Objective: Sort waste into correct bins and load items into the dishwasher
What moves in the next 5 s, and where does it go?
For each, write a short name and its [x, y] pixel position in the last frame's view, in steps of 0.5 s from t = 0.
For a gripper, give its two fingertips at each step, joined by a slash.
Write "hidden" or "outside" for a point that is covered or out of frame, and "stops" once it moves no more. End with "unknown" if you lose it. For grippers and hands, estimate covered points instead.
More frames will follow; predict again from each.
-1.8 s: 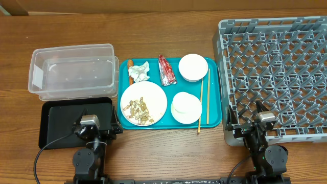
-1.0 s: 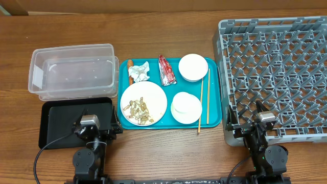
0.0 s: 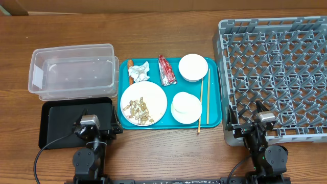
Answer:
white cup: [183, 103] [183, 103] [183, 103] [183, 103] [183, 103] [183, 103] [183, 103] [183, 103] [183, 103] [182, 100] [176, 90]
robot's left gripper: [87, 110]/[114, 107] [87, 110]/[114, 107] [87, 110]/[114, 107] [94, 101]/[122, 106] [102, 75]/[130, 82] [119, 68]/[142, 71] [118, 76]/[145, 79] [122, 81]/[143, 82] [160, 92]/[170, 95] [171, 98]/[177, 100] [167, 84]/[167, 84]
robot's right gripper: [230, 105]/[257, 101] [230, 105]/[257, 101] [230, 105]/[257, 100] [227, 108]/[249, 104] [230, 82]/[255, 83] [205, 81]/[226, 84] [184, 99]/[207, 98] [192, 92]/[213, 94] [200, 90]/[220, 94] stops

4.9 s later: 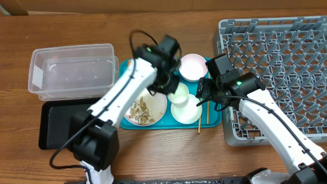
white cup: [179, 95] [163, 71] [156, 57] [154, 57] [155, 59] [161, 62] [167, 65] [166, 63] [179, 67] [212, 78] [244, 90]
robot's left gripper: [170, 93]/[170, 93] [144, 62]/[144, 62] [146, 61]/[146, 61] [143, 62]/[143, 62] [143, 62]/[143, 62] [154, 67]/[154, 67] [156, 67]/[156, 67] [155, 64]/[155, 64] [144, 64]/[150, 56] [124, 63]/[132, 53] [122, 66]/[132, 56]
robot's right gripper: [201, 91]/[221, 96] [173, 80]/[188, 80] [159, 68]/[170, 60] [165, 64]/[174, 55] [166, 65]/[175, 58] [166, 71]/[170, 57] [168, 77]/[169, 62] [168, 74]/[169, 62] [187, 63]/[190, 55] [255, 79]/[267, 88] [261, 93]/[274, 103]

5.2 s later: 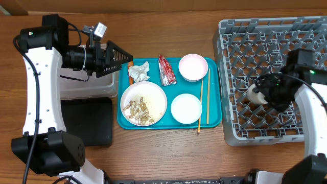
white bowl: [186, 108] [186, 108] [186, 108] [186, 108] [186, 108] [185, 109] [205, 88] [240, 53] [275, 44] [287, 47] [285, 50]
robot's left gripper: [122, 67]/[133, 58] [141, 75]/[158, 75] [168, 93]/[177, 96] [146, 86]/[155, 86] [56, 84]/[84, 66] [51, 87]/[80, 69] stops
robot's right gripper: [254, 91]/[269, 103] [256, 71]/[276, 85] [246, 70]/[267, 83] [210, 93]/[228, 96] [201, 106]/[209, 106] [199, 107]/[203, 108] [199, 108]/[199, 108] [247, 66]/[247, 66] [287, 54]/[287, 54] [299, 61]/[299, 61] [292, 59]/[292, 59]

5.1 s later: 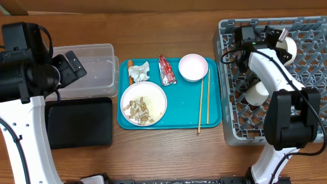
white bowl: [285, 51] hidden hidden [260, 63] stops
pale pink bowl: [193, 67] [193, 67] [193, 67] [193, 68] [192, 69] [193, 71] [248, 63] [302, 54] [318, 54] [308, 53] [314, 45]
robot's right gripper: [292, 59]/[292, 59] [261, 61]/[275, 61] [217, 50]/[233, 55] [190, 72]/[199, 78] [191, 79]/[197, 84] [202, 79]/[202, 79] [284, 39]/[285, 39] [323, 58]/[323, 58] outside [314, 60]/[315, 61] [324, 48]/[324, 48]

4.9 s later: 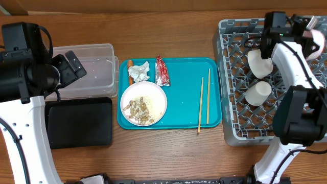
pale pink bowl: [313, 45] [317, 47] [308, 49] [290, 58] [287, 59] stops
wooden chopstick: [201, 105] [201, 105] [201, 105] [201, 105] [201, 105] [201, 105] [203, 99] [208, 82] [230, 70] hidden hidden
robot's right gripper: [321, 50]/[321, 50] [324, 50]/[324, 50] [316, 51]/[316, 51] [274, 50]/[289, 46] [243, 39]/[263, 38] [194, 85]/[206, 85] [198, 102]/[204, 102] [201, 95]/[202, 95] [243, 57]/[243, 57] [225, 66]/[237, 64] [205, 89]/[214, 89]

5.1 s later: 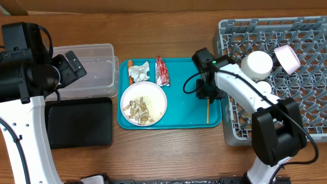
wooden chopstick: [208, 96] [206, 96] [205, 90] [240, 58] hidden hidden hidden hidden hidden hidden hidden
robot's right gripper: [206, 95]/[214, 95] [202, 102]/[208, 102] [205, 95]/[206, 95] [244, 62]/[244, 62] [231, 65]/[240, 64] [223, 59]/[241, 57] [206, 64]/[235, 56] [198, 73]/[224, 65] [239, 76]/[273, 71] [234, 102]/[264, 97] [226, 109]/[253, 103]

